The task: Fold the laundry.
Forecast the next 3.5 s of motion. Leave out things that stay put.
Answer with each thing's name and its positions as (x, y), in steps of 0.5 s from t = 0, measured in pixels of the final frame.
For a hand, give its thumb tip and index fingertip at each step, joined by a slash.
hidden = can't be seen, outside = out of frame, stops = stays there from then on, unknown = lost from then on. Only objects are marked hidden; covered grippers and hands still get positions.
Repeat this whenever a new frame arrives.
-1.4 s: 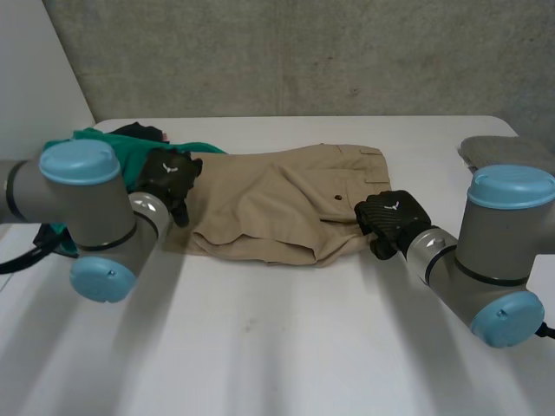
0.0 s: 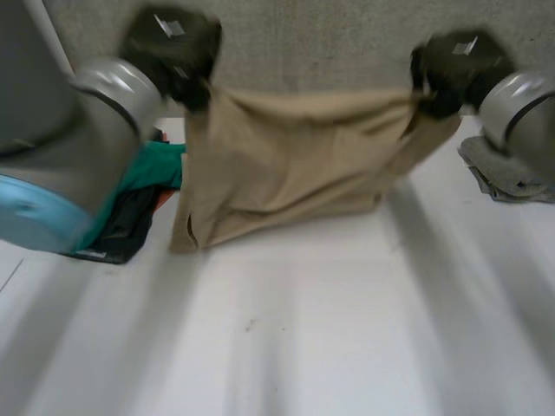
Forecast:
tan shorts: (295, 158) (291, 188) (293, 225) (293, 234) (293, 236) (299, 244) (314, 259) (321, 253)
left black-gloved robot hand: (199, 106)/(208, 89) (189, 83)/(196, 67) (202, 122)/(206, 60) (172, 175)/(194, 99) (198, 375)/(232, 292) (194, 347)/(227, 286) (187, 363)/(227, 301) (195, 346)/(224, 301)
right black-gloved robot hand: (426, 108)/(418, 91) (410, 90)/(404, 73) (369, 128)/(372, 61) (411, 176)/(384, 105) (428, 292)/(388, 249) (437, 300)/(411, 277) (430, 296)/(412, 282) (428, 279)/(414, 267)

